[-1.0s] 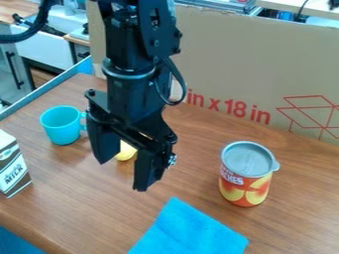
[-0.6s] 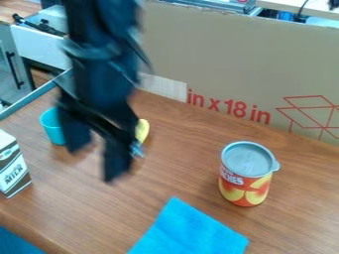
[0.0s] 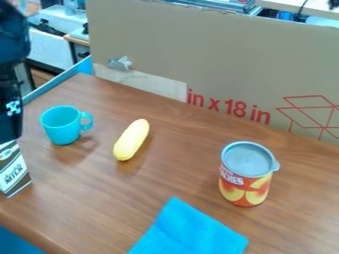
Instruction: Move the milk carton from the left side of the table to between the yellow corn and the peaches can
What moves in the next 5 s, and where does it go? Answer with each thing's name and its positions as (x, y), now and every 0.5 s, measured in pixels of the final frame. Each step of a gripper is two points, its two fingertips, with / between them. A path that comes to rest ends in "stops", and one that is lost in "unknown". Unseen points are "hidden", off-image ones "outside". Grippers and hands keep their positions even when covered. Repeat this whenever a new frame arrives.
brown and white milk carton: (6, 162) (6, 162) (6, 162) (6, 162) (8, 161) (11, 159) (12, 159) (13, 160) (15, 159) (34, 135) (122, 98)
black robot gripper: (0, 126)/(4, 142) (0, 119)/(0, 133) outside outside outside (0, 129)/(0, 145) (0, 129)/(0, 144) (0, 132)/(3, 147) (0, 143)/(16, 155) (14, 121)/(33, 133) (97, 86)/(123, 99)

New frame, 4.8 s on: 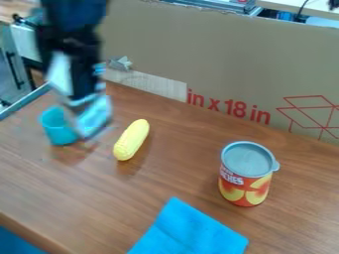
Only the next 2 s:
brown and white milk carton: (79, 97) (166, 101) (180, 115) (181, 125) (177, 129)
black robot gripper: (55, 85)/(79, 98) (142, 89)/(170, 102) (158, 104)/(186, 113) (160, 112)/(189, 123) (158, 116)/(185, 128)

